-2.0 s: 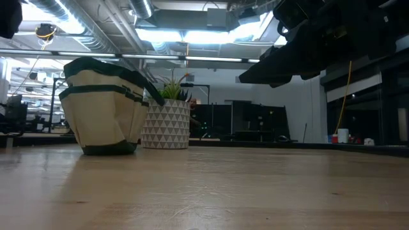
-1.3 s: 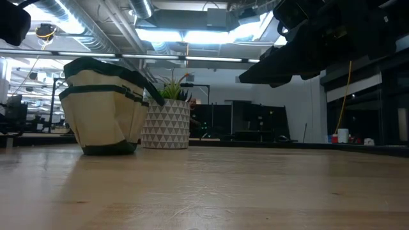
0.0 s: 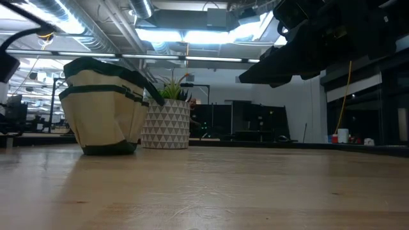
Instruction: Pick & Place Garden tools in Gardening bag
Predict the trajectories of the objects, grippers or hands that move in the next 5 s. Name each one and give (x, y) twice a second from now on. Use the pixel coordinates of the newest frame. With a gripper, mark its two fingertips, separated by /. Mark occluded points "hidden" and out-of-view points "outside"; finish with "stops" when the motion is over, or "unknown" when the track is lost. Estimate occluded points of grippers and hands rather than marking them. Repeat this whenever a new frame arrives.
green spray bottle: hidden (8, 81) (22, 22) (49, 3) (75, 2) (96, 8) (121, 5) (117, 16) (116, 40) (115, 65) (118, 78)
beige and green gardening bag: (107, 106) (107, 106) (107, 106) (107, 106) (107, 106) (107, 106) (107, 106) (107, 106) (107, 106) (102, 106) (98, 107)
robot's left gripper: outside outside (58, 23)/(54, 8) outside outside outside outside (137, 6)/outside (132, 43)/(134, 36) (130, 63)/(133, 55) (131, 78)/(134, 71)

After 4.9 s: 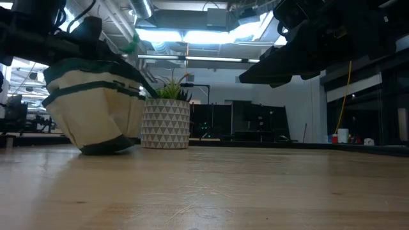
green spray bottle: (116, 76) (128, 87) stops
robot's left gripper: (131, 77)/(134, 70) (134, 55)/(136, 45) (122, 28)/(118, 18) (105, 10)/outside stops
robot's right gripper: (250, 74)/(240, 81) (249, 74)/(240, 81) (249, 74)/(240, 81) (249, 74)/(240, 81) (249, 74)/(240, 81) (252, 79)/(242, 84) (260, 97)/(247, 96) (280, 46)/(267, 55) (306, 22)/(295, 30) stops

